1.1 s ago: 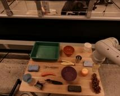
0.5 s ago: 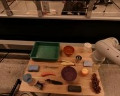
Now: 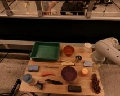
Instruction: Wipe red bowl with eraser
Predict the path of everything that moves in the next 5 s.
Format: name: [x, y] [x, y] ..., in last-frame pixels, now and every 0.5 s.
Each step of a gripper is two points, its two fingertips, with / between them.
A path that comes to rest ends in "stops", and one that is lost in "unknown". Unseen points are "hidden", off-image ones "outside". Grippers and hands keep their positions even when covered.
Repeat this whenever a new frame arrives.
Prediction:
robot's right gripper: [94, 70]/[91, 57] [94, 70]/[91, 57] [94, 70]/[91, 57] [94, 70]/[91, 57] [91, 76]/[88, 61] [89, 80]/[85, 65] [86, 83]/[81, 68] [83, 87]/[77, 72] [82, 91]/[77, 75] [82, 91]/[77, 75] [83, 91]/[78, 75]

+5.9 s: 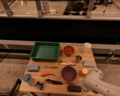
black rectangular eraser: [74, 89] [74, 89] [74, 89] [74, 89] [74, 89] [75, 86] [76, 84] [77, 82] [77, 80] [78, 78] [78, 76]
robot's right gripper: [84, 95]/[79, 79] [83, 95]/[78, 80] [82, 95]/[77, 80] outside/[74, 81] [81, 95]/[76, 80] [80, 91]/[78, 84] [80, 86]/[79, 84] [83, 81]/[83, 80] [82, 74]/[80, 70] [81, 72]/[80, 68] [80, 68]/[80, 67]

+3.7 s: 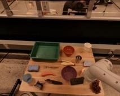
black rectangular eraser: [77, 81] [78, 79] [78, 77] [78, 75] [78, 73] [79, 71] [79, 69] [79, 67] [80, 65] [80, 63] [80, 61]
robot's right gripper: [83, 78]/[82, 77] [81, 71]/[79, 67] [81, 70]/[80, 68] [81, 68]/[80, 67] [81, 68]/[80, 66] [81, 67]/[81, 66] [81, 66]/[81, 65] [82, 63]/[81, 62] [83, 62]/[82, 61] [83, 60]/[83, 59] [85, 59]/[84, 58]

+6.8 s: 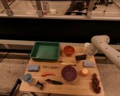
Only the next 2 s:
robot's right gripper: [86, 57]/[84, 54] [87, 56]/[85, 53] [88, 57]/[86, 52] [86, 54]/[85, 53] [84, 52]/[84, 51]

